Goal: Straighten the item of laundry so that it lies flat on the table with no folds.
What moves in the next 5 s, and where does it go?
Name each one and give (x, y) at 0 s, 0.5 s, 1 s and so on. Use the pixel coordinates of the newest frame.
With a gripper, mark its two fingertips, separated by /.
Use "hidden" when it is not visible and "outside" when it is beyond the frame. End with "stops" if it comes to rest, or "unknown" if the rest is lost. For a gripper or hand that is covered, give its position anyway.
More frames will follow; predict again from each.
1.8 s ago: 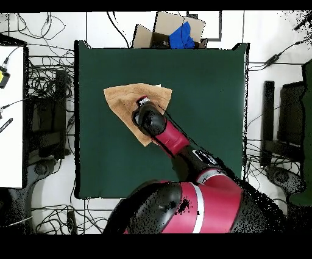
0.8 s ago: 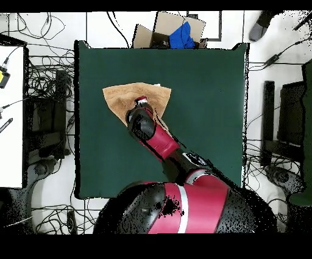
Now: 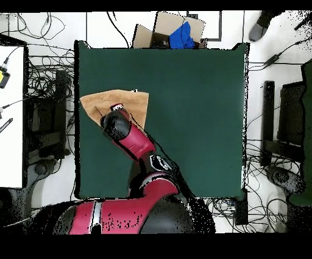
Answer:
gripper: (119, 109)/(122, 117) (118, 113)/(123, 121) (158, 86)/(163, 94) (191, 68)/(196, 78) (196, 61)/(202, 70) (190, 60)/(196, 68) (178, 53)/(185, 61) (161, 44)/(169, 52) (156, 44)/(164, 52) (158, 53)/(166, 60) (163, 57)/(171, 65)

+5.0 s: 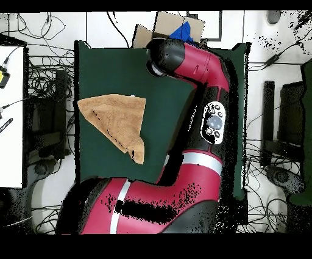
gripper: (164, 57)/(171, 65) (167, 61)/(174, 68) (163, 71)/(170, 78) (159, 73)/(166, 80) (148, 80)/(155, 87) (143, 82)/(150, 89) (143, 83)/(150, 90) (146, 83)/(152, 90) (144, 84)/(151, 91) (141, 91)/(147, 97) (141, 96)/(147, 103)

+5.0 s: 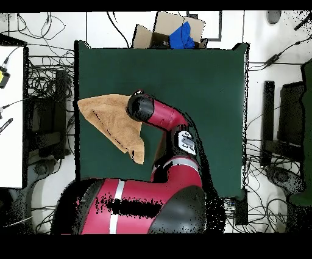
gripper: (141, 96)/(147, 102) (142, 95)/(148, 102) (142, 94)/(148, 101) (144, 96)/(147, 101) (146, 100)/(146, 100) (146, 99)/(146, 99) (147, 99)/(147, 99) stops

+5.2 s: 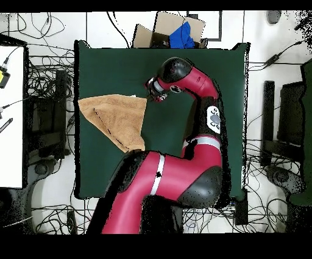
gripper: (148, 97)/(148, 97) (149, 96)/(149, 96) (150, 95)/(150, 95) (152, 93)/(152, 93) (158, 86)/(158, 86) (181, 67)/(181, 67) (203, 54)/(203, 54) (197, 52)/(197, 52) (174, 57)/(174, 57) (147, 68)/(147, 68) (137, 81)/(137, 81)

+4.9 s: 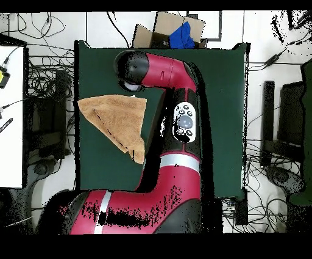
tan towel: (119, 121) (119, 121) (119, 121) (119, 121) (119, 121) (119, 121) (119, 121) (120, 121) (122, 117) (136, 103) (159, 92)
gripper: (138, 78)/(138, 78) (135, 88)/(135, 88) (125, 97)/(125, 97) (109, 105)/(109, 105) (112, 108)/(112, 108) (118, 109)/(118, 109) (118, 108)/(118, 108) (119, 107)/(119, 107) (122, 103)/(122, 103) (151, 79)/(151, 79) (176, 73)/(176, 73)

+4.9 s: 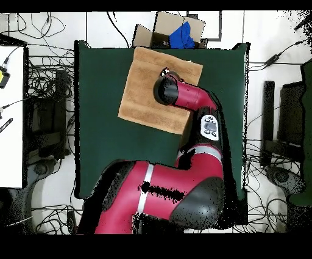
tan towel: (159, 91) (159, 92) (154, 96) stops
gripper: (174, 73)/(174, 73) (169, 78)/(171, 79) (152, 83)/(160, 88) (143, 87)/(152, 91) (144, 86)/(150, 89) (150, 86)/(150, 86) (151, 83)/(151, 83) (157, 80)/(157, 80) (173, 80)/(173, 80) (187, 82)/(187, 82) (186, 85)/(186, 85)

